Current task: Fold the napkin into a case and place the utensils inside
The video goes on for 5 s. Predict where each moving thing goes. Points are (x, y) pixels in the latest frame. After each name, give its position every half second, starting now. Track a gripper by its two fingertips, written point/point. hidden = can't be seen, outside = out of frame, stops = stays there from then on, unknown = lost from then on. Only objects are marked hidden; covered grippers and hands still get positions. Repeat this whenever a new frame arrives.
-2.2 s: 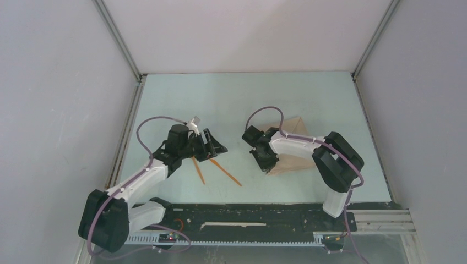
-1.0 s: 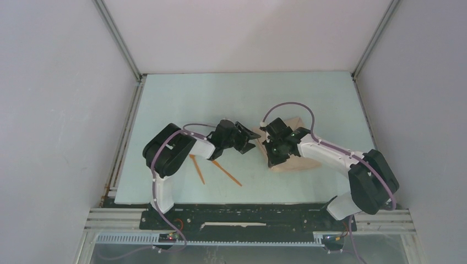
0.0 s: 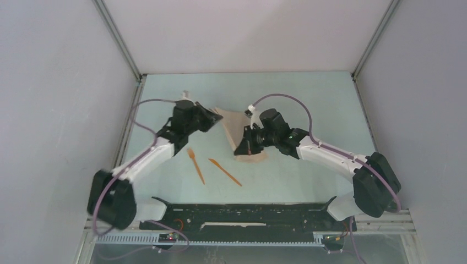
beige cloth napkin: (243, 136) (242, 137) (247, 138) (258, 141) (258, 141) (258, 141) (261, 142) (266, 143) (270, 144) stops
robot's left gripper: (221, 116)/(221, 116) (237, 104)/(237, 104) (274, 123)/(274, 123) (275, 120)/(281, 119) (248, 129)/(257, 129) (240, 144)/(248, 144) (237, 140)/(245, 139) (240, 143)/(249, 141) (249, 131)/(257, 128) (248, 127)/(255, 124) (247, 126)/(253, 123)
robot's right gripper: (235, 154)/(235, 154) (233, 142)/(233, 142) (268, 157)/(268, 157) (283, 163)/(286, 165) (282, 164)/(288, 168) (281, 164)/(286, 166) (288, 165)/(288, 165) (298, 150)/(305, 153) (295, 152)/(300, 155) (293, 155)/(296, 157) (283, 123)/(288, 127)

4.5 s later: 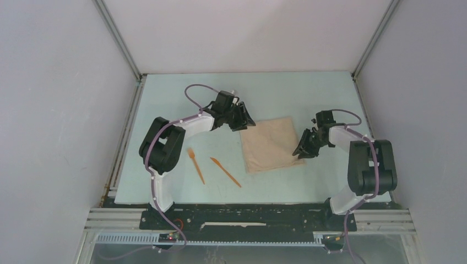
beige cloth napkin: (271, 145) (271, 145) (271, 145) (271, 145) (271, 145) (271, 145) (272, 145) (273, 144) (278, 144) (281, 143) (282, 141)
robot's left gripper: (248, 128)/(255, 124) (247, 126)/(252, 123) (242, 127)/(249, 124) (211, 116)/(221, 113) (197, 144)/(208, 143) (199, 145)/(209, 145) (200, 146)/(211, 145) (201, 146)/(212, 145) (218, 149)/(226, 143) (243, 138)/(250, 127) (252, 129)/(260, 120)
robot's right gripper: (294, 155)/(298, 157) (282, 120)/(286, 123) (286, 118)/(291, 123) (257, 144)/(270, 142) (240, 166)/(253, 162) (243, 167)/(254, 164) (250, 167)/(255, 165) (253, 165)/(253, 165) (260, 161)/(260, 161) (273, 161)/(273, 161) (282, 158)/(282, 158)

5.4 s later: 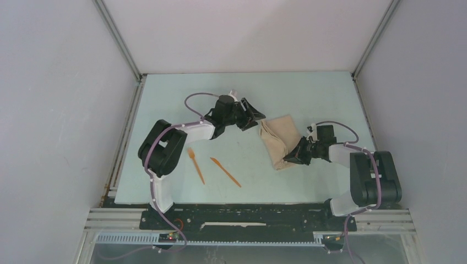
robot's left gripper: (258, 123)/(265, 117) (268, 122)/(276, 116) (261, 122)/(272, 118) (246, 128)/(260, 122) (245, 131)/(257, 123) (247, 127)/(258, 123) (251, 125)/(251, 125) (240, 130)/(254, 127) (246, 128)/(253, 125) (259, 121)/(263, 119) (266, 118)/(271, 115)
robot's right gripper: (285, 159)/(285, 159) (286, 160)/(286, 160) (288, 157)/(288, 157) (276, 157)/(276, 157) (274, 158)/(274, 158) (274, 157)/(274, 157) (273, 157)/(273, 157) (275, 160)/(275, 160) (276, 160)/(276, 160) (278, 160)/(278, 160) (281, 160)/(281, 160)

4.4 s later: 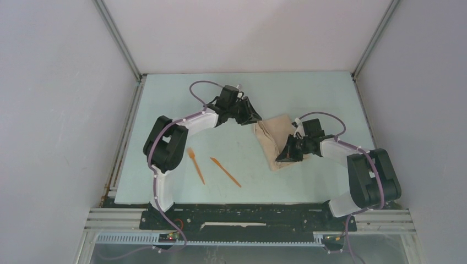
robot's left gripper: (258, 121)/(261, 119) (266, 118)/(270, 115) (259, 118)/(269, 115) (266, 121)/(267, 121) (267, 120)/(269, 119) (265, 124)/(268, 123) (262, 121)/(269, 118) (268, 118)/(269, 117) (270, 121)/(270, 120) stops
robot's right gripper: (278, 160)/(278, 160) (280, 159)/(280, 159) (284, 163)/(284, 163) (284, 161)/(284, 161) (284, 160)/(284, 160) (283, 158)/(283, 158) (284, 161)/(284, 161) (284, 162)/(284, 162) (284, 161)/(284, 161) (285, 159)/(288, 161) (268, 143)/(273, 145)

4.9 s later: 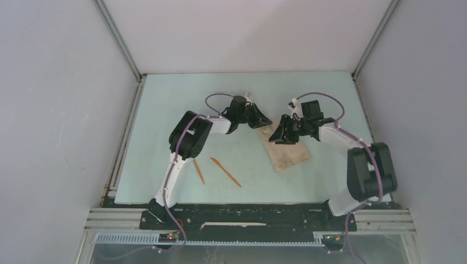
robot's left gripper: (272, 123)/(272, 123) (272, 122)/(272, 122) (272, 123)/(272, 123) (273, 122)/(273, 122) (273, 122)/(274, 122) (274, 107)/(278, 102) (270, 120)/(270, 120) (269, 125)/(270, 124) (264, 111)/(272, 107) (249, 141)/(257, 140) (246, 143)/(253, 142)
robot's right gripper: (270, 140)/(274, 142) (275, 163)/(279, 165) (258, 136)/(262, 138) (263, 153)/(266, 156) (275, 168)/(279, 171) (271, 139)/(274, 141) (269, 134)/(270, 135) (278, 161)/(280, 163) (308, 138)/(314, 146) (305, 145)/(311, 151) (301, 160)/(301, 161)

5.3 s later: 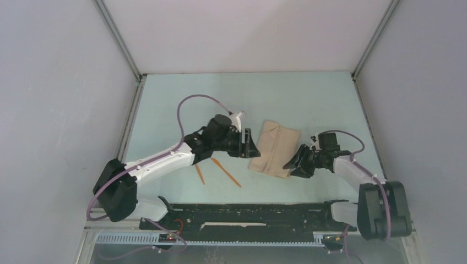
beige cloth napkin: (275, 150) (275, 150) (275, 150) (275, 150) (275, 151) (276, 153) (276, 155) (280, 158) (282, 160) (277, 160) (274, 161)
robot's left gripper: (249, 153)/(260, 154) (285, 168)/(296, 174) (285, 171)/(294, 177) (288, 174)/(288, 174) (285, 172)/(285, 172) (288, 174)/(288, 174) (289, 175)/(289, 175) (295, 176)/(295, 176) (289, 178)/(289, 178) (286, 177)/(286, 177) (272, 180)/(272, 180)
robot's right gripper: (284, 167)/(291, 173) (313, 145)/(324, 160) (316, 146)/(326, 161) (311, 146)/(322, 159) (294, 149)/(302, 160) (291, 149)/(295, 156) (298, 146)/(300, 150) (302, 148)/(302, 148) (297, 142)/(297, 142) (281, 140)/(281, 140) (273, 144)/(273, 144)

